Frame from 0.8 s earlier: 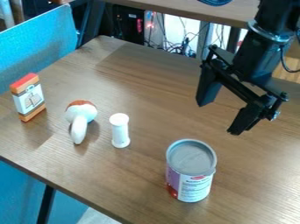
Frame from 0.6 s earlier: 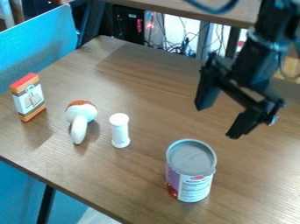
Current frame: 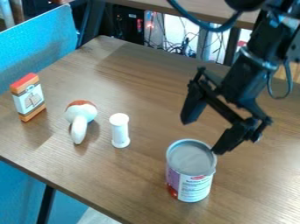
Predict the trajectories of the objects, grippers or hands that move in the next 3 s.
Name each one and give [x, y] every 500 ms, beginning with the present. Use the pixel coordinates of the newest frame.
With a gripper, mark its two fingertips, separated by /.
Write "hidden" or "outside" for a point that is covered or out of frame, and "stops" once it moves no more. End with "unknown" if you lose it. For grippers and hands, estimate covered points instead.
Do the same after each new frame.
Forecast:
tin can with purple and white label: [190, 170] [191, 169] [196, 161] [201, 153] [233, 125] [238, 122] [239, 121]
black robot gripper: [186, 122]/[217, 151] [172, 159]/[206, 190] [166, 160]/[198, 187] [159, 162]/[190, 184] [197, 136]/[225, 153] [192, 130]/[220, 148] [171, 100]/[201, 121]

